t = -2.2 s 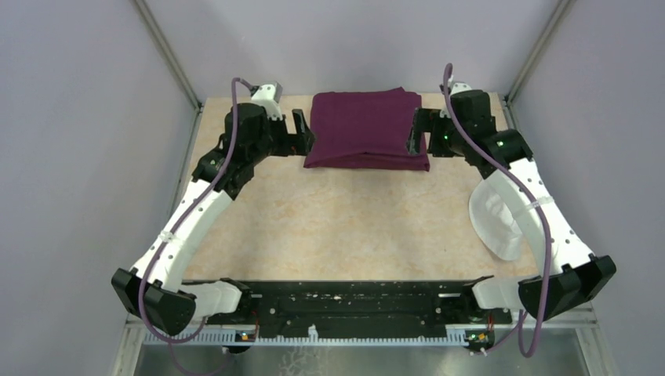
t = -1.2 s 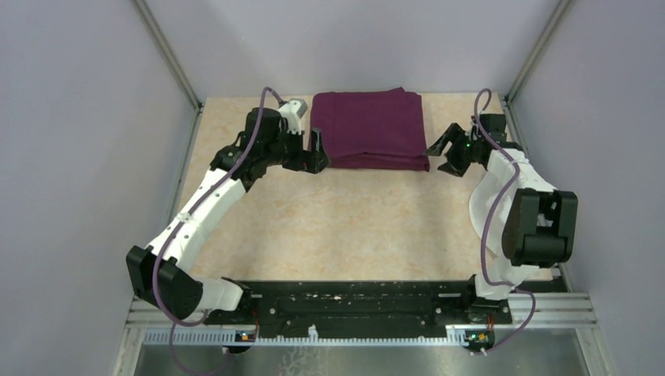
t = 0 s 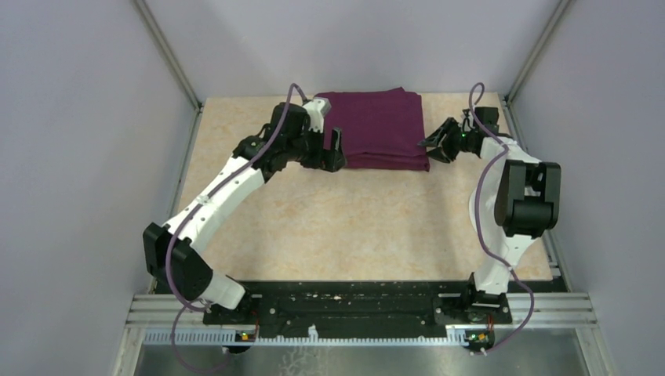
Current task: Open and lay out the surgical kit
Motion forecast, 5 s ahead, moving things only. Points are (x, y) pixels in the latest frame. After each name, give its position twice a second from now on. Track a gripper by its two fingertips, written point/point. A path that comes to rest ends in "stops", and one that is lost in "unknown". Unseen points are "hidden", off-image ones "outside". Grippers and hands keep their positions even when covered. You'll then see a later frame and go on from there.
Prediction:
purple wrap cloth: (367, 130) (367, 130) (367, 130) (367, 130) (366, 128) (348, 127) (325, 136) (322, 135) (324, 135) (342, 132) (363, 131)
robot's left gripper: (321, 157)/(345, 163) (337, 150)/(361, 159) (384, 148)/(402, 163) (396, 128)/(410, 137) (386, 112)/(386, 112) (230, 104)/(230, 104) (199, 153)/(199, 153) (187, 171)/(198, 152) (228, 170)/(241, 152) (248, 175)/(258, 160) (247, 173)/(259, 157)
robot's right gripper: (419, 145)/(425, 153) (417, 141)/(417, 141) (405, 133)/(405, 133) (404, 131)/(404, 131) (411, 116)/(417, 123) (410, 129)/(416, 135) (357, 146)/(367, 147) (323, 155)/(336, 145) (319, 147)/(320, 147) (359, 133)/(359, 133) (492, 136)/(512, 144)

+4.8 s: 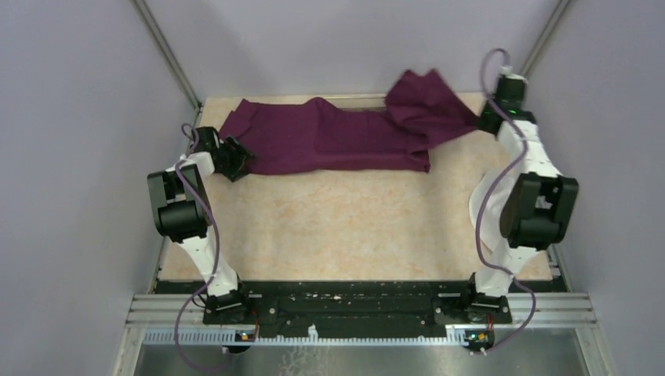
white fabric hat: (498, 215) (498, 215) (498, 215) (498, 215) (498, 215) (498, 216) (508, 222) (526, 234) (537, 244) (541, 247) (541, 247)
robot's left gripper: (247, 173)/(257, 158) (246, 165)/(259, 149) (256, 160)/(267, 145) (245, 164)/(259, 149) (253, 154)/(270, 139) (288, 171)/(306, 159) (286, 172)/(306, 162) stops
robot's right gripper: (476, 124)/(477, 125) (478, 122)/(498, 129) (453, 147)/(466, 153) (469, 143)/(484, 149) (445, 158)/(465, 165) (460, 185)/(471, 191) (470, 194)/(482, 203) (489, 211)/(503, 222) (489, 209)/(504, 221) (447, 125)/(462, 135) (419, 104)/(426, 114)

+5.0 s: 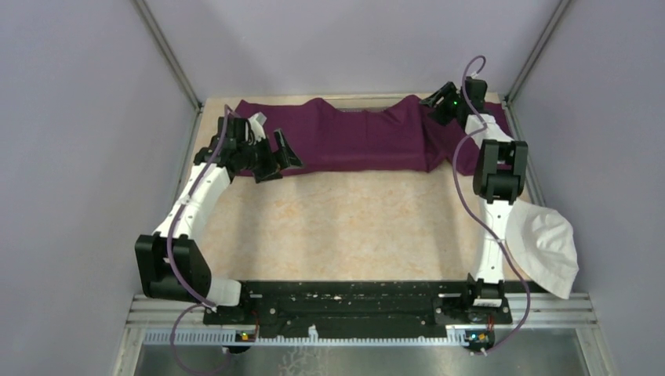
purple wrap cloth: (359, 137) (359, 137) (359, 137) (359, 138) (366, 143) (380, 150) (380, 154) (380, 154) (380, 154) (380, 157) (377, 166)
robot's left gripper: (283, 175)/(303, 165) (280, 179)/(301, 168) (280, 182)/(300, 170) (278, 181)/(299, 169) (278, 177)/(299, 166) (262, 177)/(284, 165) (285, 144)/(301, 133) (297, 123)/(307, 113) (301, 116)/(306, 110) (291, 117)/(291, 117) (229, 170)/(229, 170)
robot's right gripper: (418, 104)/(426, 114) (413, 93)/(418, 105) (412, 100)/(412, 100) (417, 100)/(417, 100) (427, 147)/(427, 147) (439, 233)/(439, 233) (442, 234)/(442, 234) (442, 231)/(442, 231) (443, 230)/(443, 230) (448, 228)/(448, 228) (456, 237)/(456, 237)

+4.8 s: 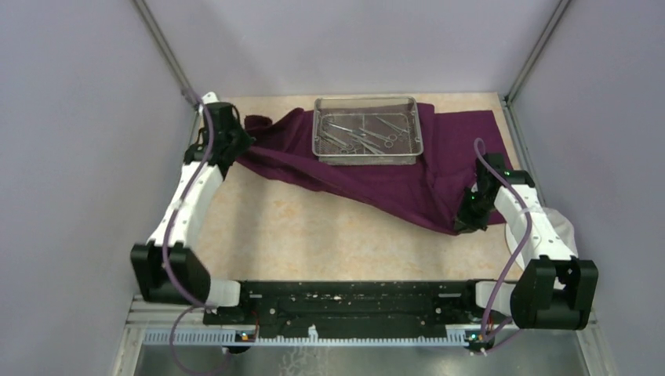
purple wrap cloth: (380, 160) (370, 176) (362, 189) (361, 192) (361, 192) (361, 192) (356, 190) (352, 188) stops
robot's left gripper: (247, 138)/(247, 138) (217, 216)/(217, 216) (204, 257)/(212, 236) (236, 192)/(255, 178) (263, 162)/(285, 158) (266, 150)/(279, 149) (247, 135)/(247, 135) (202, 118)/(222, 120) (218, 108)/(244, 109) (239, 146)/(262, 145) (239, 140)/(251, 140)
robot's right gripper: (455, 232)/(455, 232) (458, 242)/(458, 242) (464, 249)/(477, 256) (439, 215)/(453, 222) (422, 210)/(435, 216) (420, 217)/(433, 222) (421, 220)/(433, 225) (417, 231)/(429, 235) stops

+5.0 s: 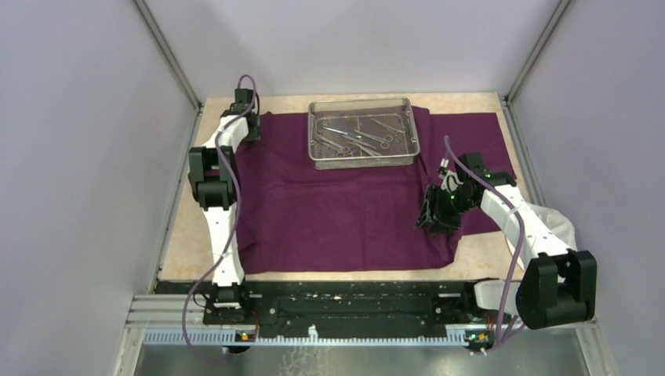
robot's left gripper: (239, 140)/(250, 140) (215, 129)/(217, 129) (173, 122)/(193, 126) (223, 182)/(248, 176) (231, 255)/(255, 241) (233, 248)/(253, 237) (215, 243)/(218, 241) (147, 246)/(159, 229) (181, 244)/(203, 225) (173, 229)/(199, 216) (183, 230)/(183, 229)

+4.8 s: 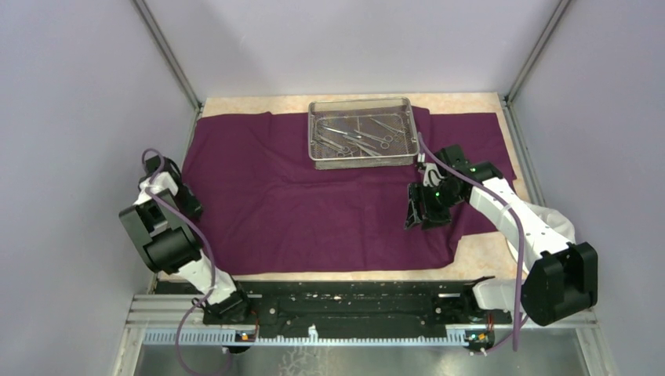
robot's left gripper: (186, 227)/(198, 219) (169, 236)/(169, 236) (153, 246)/(175, 229) (223, 196)/(245, 180) (253, 200)/(270, 183) (252, 200)/(269, 181) (251, 199)/(269, 182) (250, 198)/(269, 181) (250, 194)/(271, 179) (268, 204)/(290, 191) (267, 199)/(290, 189)
robot's right gripper: (406, 228)/(421, 228) (406, 228)/(420, 228) (406, 228)/(420, 228) (421, 197)/(437, 199) (452, 173)/(468, 178) (448, 150)/(462, 156) (455, 148)/(467, 155) (475, 142)/(488, 150) (457, 164)/(475, 173) (506, 195)/(531, 206) (540, 204)/(564, 218)

